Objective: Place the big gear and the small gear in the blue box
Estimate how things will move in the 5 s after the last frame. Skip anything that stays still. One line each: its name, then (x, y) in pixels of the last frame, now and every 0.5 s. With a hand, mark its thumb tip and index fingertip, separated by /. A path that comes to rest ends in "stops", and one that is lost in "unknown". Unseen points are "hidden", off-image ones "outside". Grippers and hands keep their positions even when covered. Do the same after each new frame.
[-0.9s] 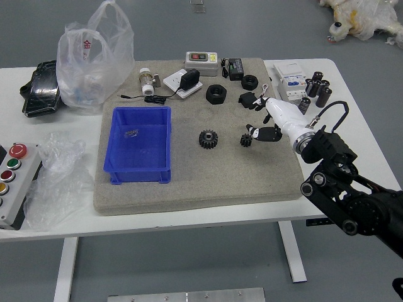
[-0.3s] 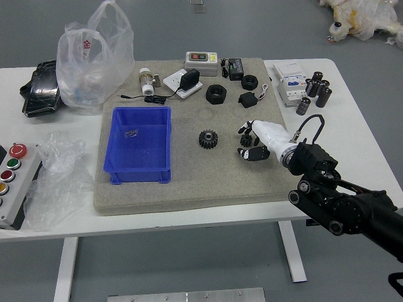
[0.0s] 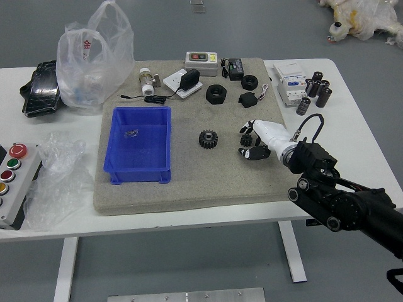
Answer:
small black gear: (246, 140) (246, 141) (235, 135) (182, 135) (146, 137) (154, 164) stops
big black gear: (208, 139) (208, 139) (208, 139) hidden hidden hidden (208, 139) (208, 139) (207, 141) (191, 128) (165, 124)
white five-fingered robot hand: (239, 149)/(240, 132) (242, 146)/(239, 135) (233, 140)/(229, 130) (181, 142)/(174, 131) (147, 145)/(137, 134) (145, 146)/(132, 116) (179, 143)/(175, 108) (198, 152)/(199, 117) (207, 152)/(205, 129) (193, 139)/(189, 117) (169, 136)/(162, 112)

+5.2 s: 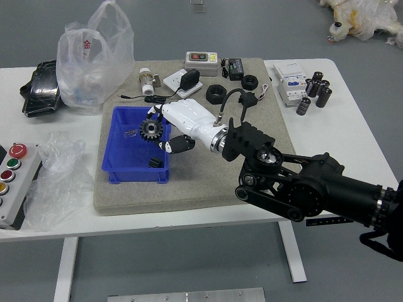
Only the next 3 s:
small black gear: (156, 163) (154, 162) (142, 167) stops
big black gear: (151, 130) (152, 150) (140, 133) stops
white five-fingered robot hand: (157, 142)/(147, 118) (160, 152)/(144, 118) (171, 129)/(166, 98) (218, 107)/(215, 91) (285, 111)/(277, 91) (321, 110)/(311, 86) (339, 96)/(332, 75)

